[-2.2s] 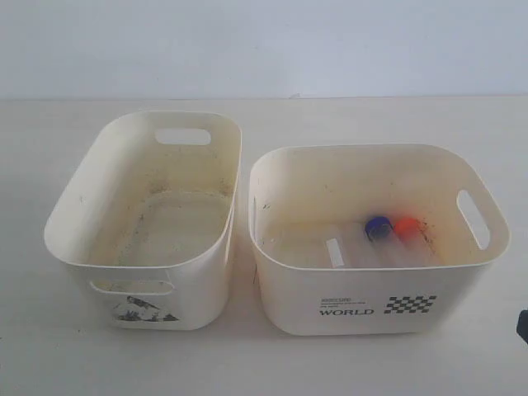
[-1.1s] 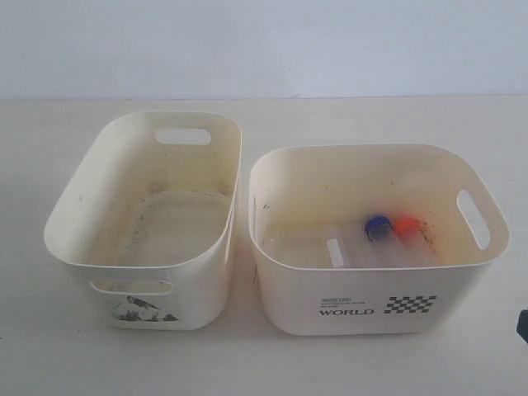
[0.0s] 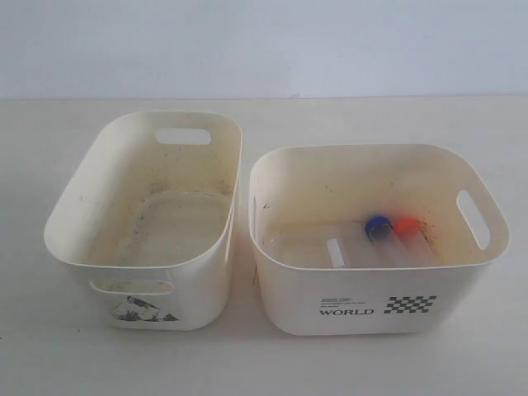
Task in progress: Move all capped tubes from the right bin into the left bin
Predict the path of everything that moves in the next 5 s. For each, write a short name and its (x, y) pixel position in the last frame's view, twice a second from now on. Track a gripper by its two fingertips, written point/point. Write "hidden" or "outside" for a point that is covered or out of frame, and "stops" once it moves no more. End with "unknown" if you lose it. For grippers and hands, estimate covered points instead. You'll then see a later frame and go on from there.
robot's right gripper: outside outside outside (454, 90)/(454, 90) (409, 127)/(409, 127) (369, 178)/(369, 178) (353, 204)/(353, 204) (341, 225)/(343, 225) (315, 233)/(362, 222) (313, 243)/(360, 234) (324, 247)/(373, 237)

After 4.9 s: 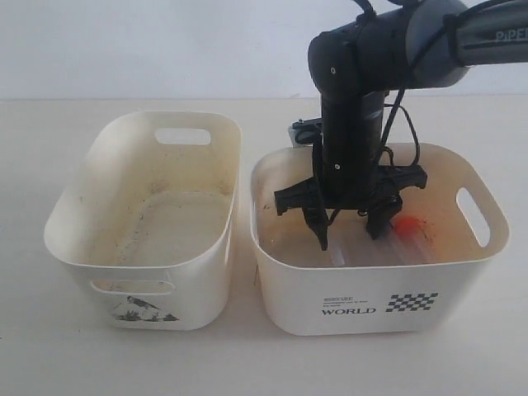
robot's right gripper: (323, 248)/(372, 238) (315, 210)/(365, 201) (303, 232)/(355, 223) (320, 264)/(372, 255) (315, 261)/(366, 253) (319, 272)/(369, 261) (336, 279)/(385, 266) (358, 264)/(358, 264) (359, 208)/(360, 208) (326, 211)/(385, 201) (327, 226)/(388, 216)

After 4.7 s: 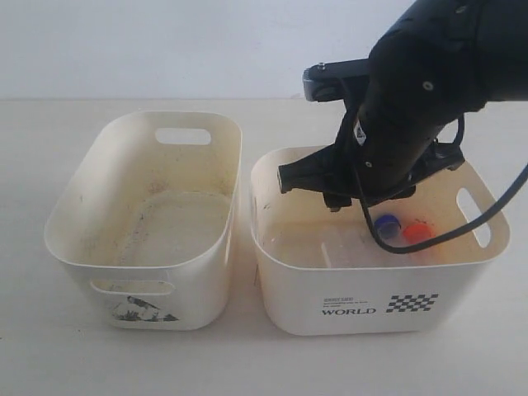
clear tube with orange cap: (335, 258) (335, 258) (335, 258) (335, 258) (335, 258) hidden hidden hidden (338, 183) (326, 127) (233, 100)
clear tube with blue cap: (361, 257) (361, 257) (361, 257) (361, 257) (361, 257) hidden hidden hidden (371, 189) (359, 134) (266, 106)
robot's right gripper: (329, 203)/(366, 197) (319, 224)/(380, 216) (326, 242)/(383, 230) (320, 247)/(370, 239) (317, 250)/(368, 242) (319, 275)/(369, 265) (319, 283)/(367, 274) (320, 283)/(367, 274) (317, 210)/(370, 203) (304, 144)/(363, 141) (194, 115)/(258, 113)

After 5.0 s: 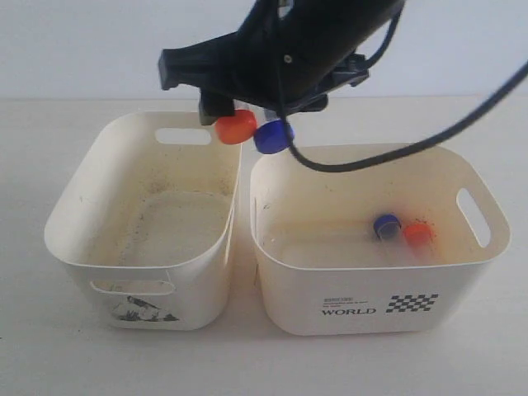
clear tube with orange cap: (233, 100) (273, 111) (312, 123) (342, 148) (348, 159) (344, 186) (342, 195) (340, 204) stops
clear tube with blue cap: (266, 106) (308, 116) (349, 126) (378, 150) (381, 163) (378, 190) (376, 200) (373, 210) stops
robot's right gripper: (194, 115)/(258, 113) (159, 132)/(220, 121) (261, 133)/(321, 115) (321, 170)/(381, 154) (327, 180)/(384, 168) (326, 206)/(381, 196) (327, 232)/(381, 221) (321, 227)/(375, 216) stops

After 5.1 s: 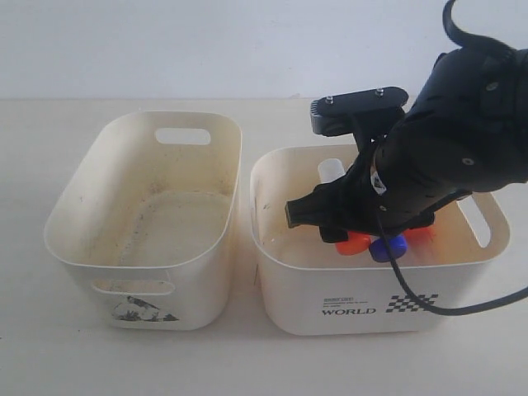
clear tube with orange cap: (342, 207) (331, 240) (325, 258) stops
clear tube with blue cap: (375, 214) (363, 243) (356, 258) (356, 258) (356, 258) hidden hidden (365, 181) (367, 175) (316, 148) (227, 110)
robot's right gripper: (324, 228)/(378, 219) (324, 228)/(378, 219) (350, 223)/(353, 223) (362, 223)/(404, 218) (349, 249)/(387, 242) (340, 260)/(376, 252) (343, 281)/(378, 272) (342, 246)/(369, 240) (347, 191)/(377, 186) (302, 159)/(334, 154) (190, 102)/(227, 99)

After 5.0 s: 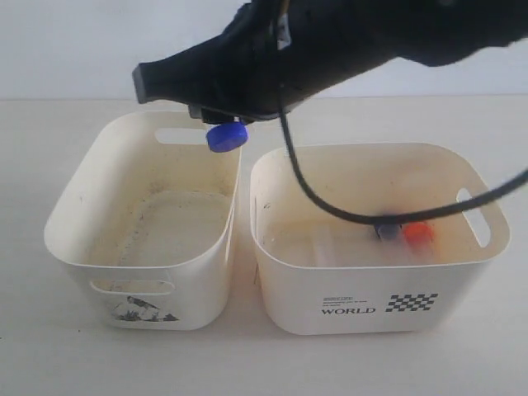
clear tube with blue cap: (221, 107) (182, 154) (183, 222) (183, 245) stops
robot's right gripper: (184, 104)/(220, 101) (137, 163)/(170, 154) (134, 198)/(178, 183) (173, 134)/(173, 134) (349, 141)/(350, 141) (383, 202)/(383, 202) (372, 240)/(372, 240) (372, 256)/(372, 256) (362, 260)/(409, 246) (377, 266)/(424, 256) (371, 279)/(415, 267)

